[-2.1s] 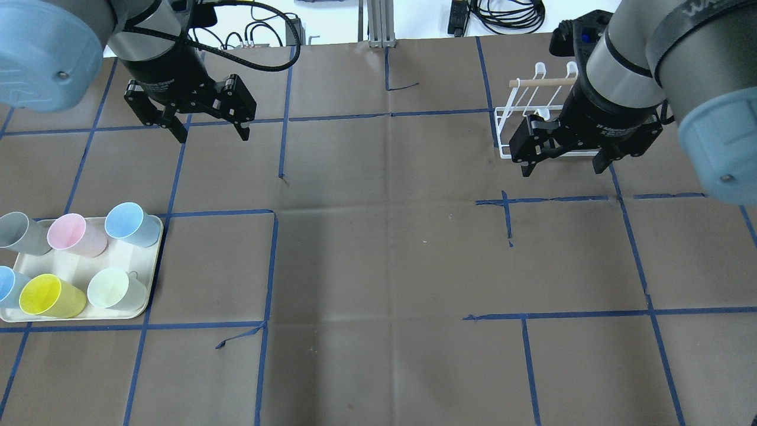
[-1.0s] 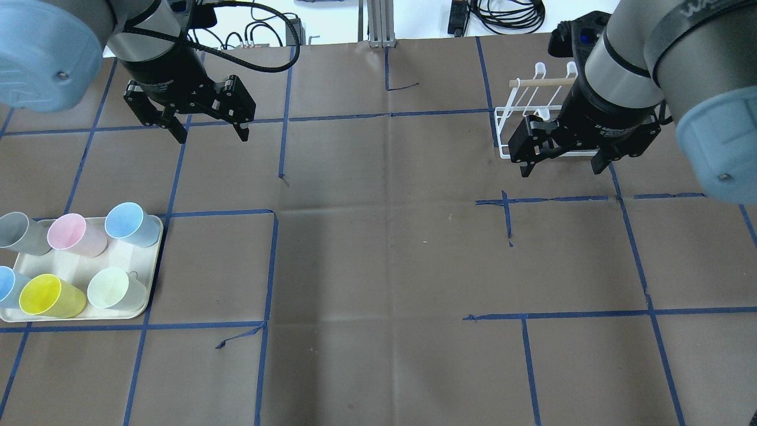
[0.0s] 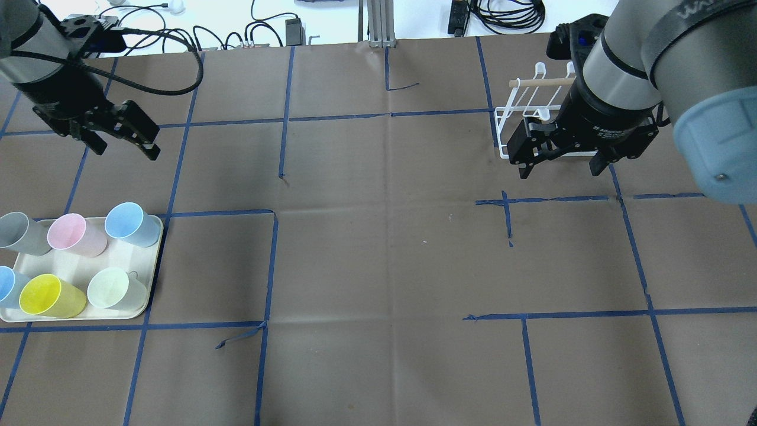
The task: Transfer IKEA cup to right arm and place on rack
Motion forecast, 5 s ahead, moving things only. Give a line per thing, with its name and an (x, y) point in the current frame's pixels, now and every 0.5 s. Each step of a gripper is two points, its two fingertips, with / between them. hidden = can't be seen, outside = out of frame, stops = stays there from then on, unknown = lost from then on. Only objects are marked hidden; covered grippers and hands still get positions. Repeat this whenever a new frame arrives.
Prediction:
light blue cup: (132, 225) (132, 225) (132, 225) (132, 225) (132, 225) (132, 225) (128, 224) (108, 209) (74, 156) (145, 106) (205, 89)
robot's left gripper: (106, 151)/(156, 156) (81, 172)/(128, 177) (109, 206)/(154, 209) (116, 223)/(159, 224) (127, 230)/(168, 231) (130, 230)/(169, 231) (146, 230)/(153, 230) (125, 211)/(126, 211) (93, 154)/(94, 154) (159, 102)/(160, 102) (215, 85)/(216, 85)
robot's right gripper: (524, 173)/(589, 171) (523, 174)/(588, 172) (523, 174)/(588, 172) (523, 174)/(588, 172) (523, 174)/(587, 172) (523, 173)/(587, 171) (523, 172)/(587, 171) (523, 172)/(587, 170) (490, 150)/(549, 152) (435, 122)/(484, 132) (403, 98)/(439, 124)

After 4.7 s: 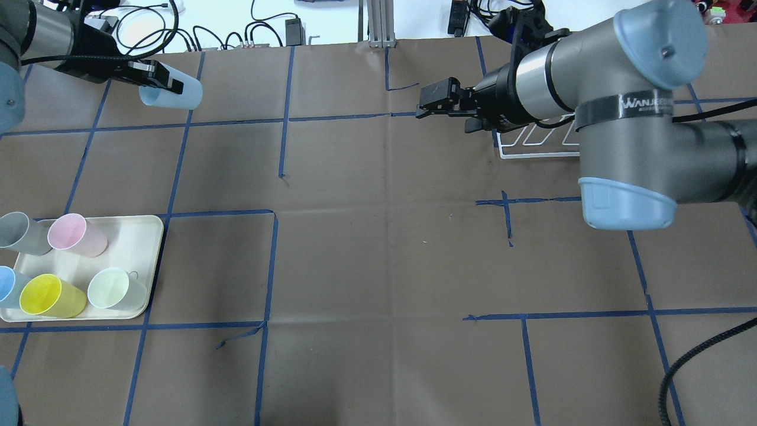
light blue cup: (170, 89) (227, 90) (307, 98) (333, 111) (318, 107) (320, 107) stops
robot's left gripper: (181, 89)/(182, 89) (236, 93)/(237, 93) (313, 110)/(314, 111) (340, 127)/(341, 128) (325, 120)/(325, 121) (324, 120)/(324, 120) (329, 120)/(330, 121) stops
robot's right gripper: (419, 113)/(464, 127) (403, 88)/(432, 123) (408, 63)/(417, 111) (403, 62)/(403, 111) (402, 86)/(403, 132) (407, 78)/(408, 124) (373, 90)/(377, 133) (346, 91)/(352, 134) (338, 87)/(345, 130) (331, 85)/(338, 128) (330, 86)/(337, 126)

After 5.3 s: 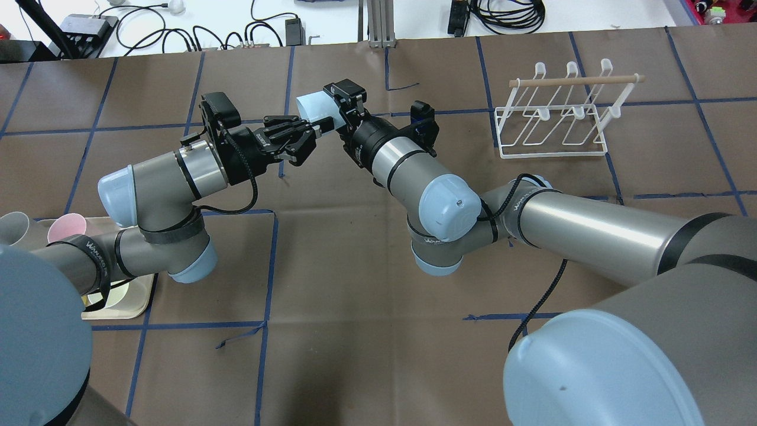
light blue cup: (324, 109) (329, 104) (335, 99) (390, 75) (470, 53) (522, 32) (547, 29) (553, 34) (549, 43) (543, 54) (539, 67)
robot's left gripper: (333, 120)/(334, 120) (324, 112)/(335, 121) (293, 104)/(318, 121) (247, 101)/(274, 111) (228, 83)/(258, 81) (225, 87)/(266, 76) (205, 126)/(254, 113) (165, 147)/(225, 136) (156, 169)/(217, 161) (137, 202)/(194, 198) (76, 241)/(129, 238)
robot's right gripper: (329, 88)/(335, 120) (328, 86)/(334, 118) (342, 73)/(347, 105) (391, 51)/(401, 79) (464, 31)/(487, 49) (516, 16)/(549, 23) (536, 20)/(570, 25) (540, 26)/(573, 30) (535, 35)/(567, 39) (531, 43)/(563, 47) (525, 46)/(568, 52)

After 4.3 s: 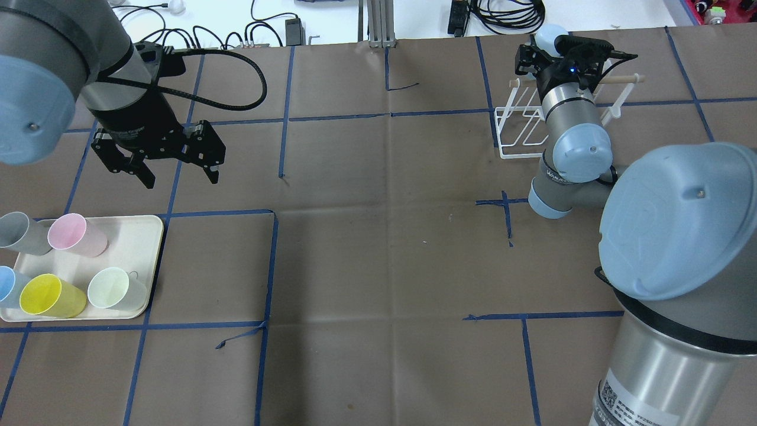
light blue cup: (545, 49) (541, 61) (536, 74) (533, 82) stops
pale whitish cup: (117, 290) (117, 290) (117, 290) (117, 290) (117, 290) (117, 290) (117, 290) (115, 291) (81, 270) (62, 218) (96, 155)
robot's left gripper: (155, 185)/(213, 180) (103, 224)/(158, 221) (56, 255)/(108, 252) (68, 268)/(117, 267) (95, 287)/(142, 285) (108, 289)/(152, 286) (116, 291)/(156, 290) (129, 294)/(141, 294) (105, 278)/(107, 278) (62, 218)/(64, 218) (110, 150)/(111, 150)
robot's right gripper: (533, 40)/(564, 44) (530, 44)/(562, 49) (526, 42)/(569, 49) (527, 19)/(574, 24) outside outside outside/(451, 13) outside/(426, 29) (394, 9)/(407, 51) (376, 32)/(390, 74) (365, 39)/(381, 81)

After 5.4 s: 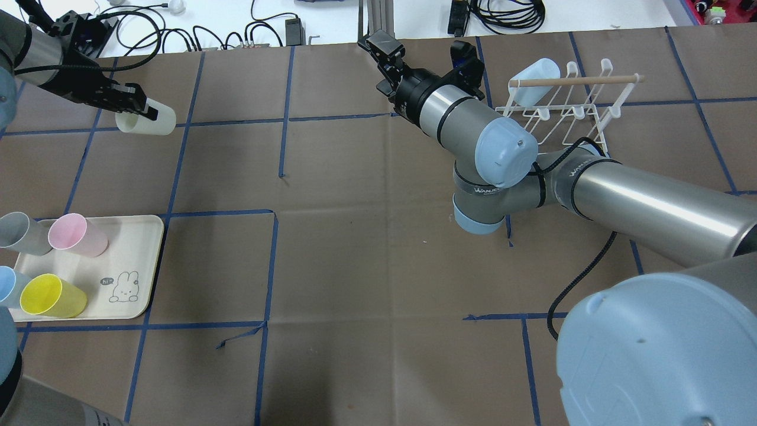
pale whitish cup: (145, 117) (194, 92) (243, 66) (264, 75) (285, 85) (305, 93) (318, 94) stops
robot's left gripper: (156, 115)/(157, 115) (199, 87)/(199, 87) (251, 79)/(252, 80) (308, 105)/(310, 106) (313, 115)/(314, 116) (312, 106)/(313, 107) (326, 106)/(327, 107) (333, 110)/(335, 111) stops
robot's right gripper: (364, 41)/(380, 82) (366, 42)/(381, 84) (367, 47)/(378, 91) (368, 45)/(374, 91) (383, 38)/(385, 85) (370, 64)/(372, 107) (354, 77)/(357, 120) (343, 70)/(345, 115) (340, 67)/(342, 112) (335, 68)/(337, 113) (331, 70)/(334, 114)

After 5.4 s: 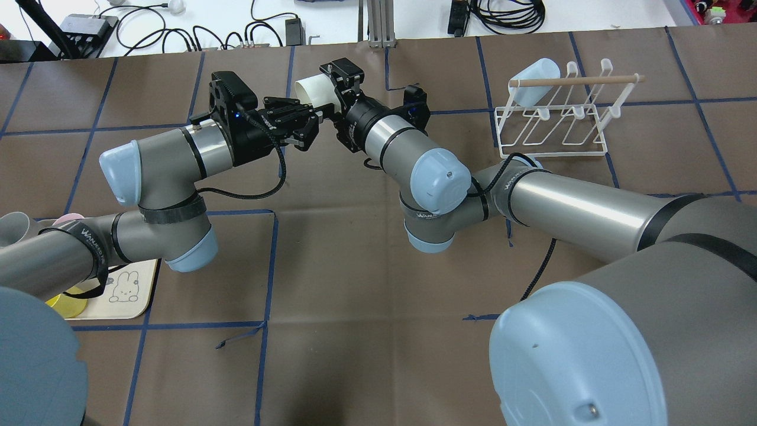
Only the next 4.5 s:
pale whitish cup: (323, 93) (323, 93) (323, 93) (336, 85) (380, 68) (447, 44) (515, 19) (580, 8) (610, 13) (617, 27)
robot's left gripper: (333, 107)/(334, 108) (333, 106)/(334, 107) (326, 99)/(337, 108) (284, 93)/(313, 114) (232, 105)/(265, 121) (206, 100)/(243, 102) (208, 98)/(253, 89) (189, 115)/(245, 107) (171, 143)/(231, 138) (172, 150)/(231, 146)
robot's right gripper: (326, 68)/(329, 110) (323, 71)/(326, 105) (324, 70)/(327, 104) (330, 64)/(333, 98) (379, 40)/(385, 72) (437, 25)/(459, 45) (498, 5)/(531, 10) outside (588, 14)/(622, 11) (598, 24)/(631, 22)

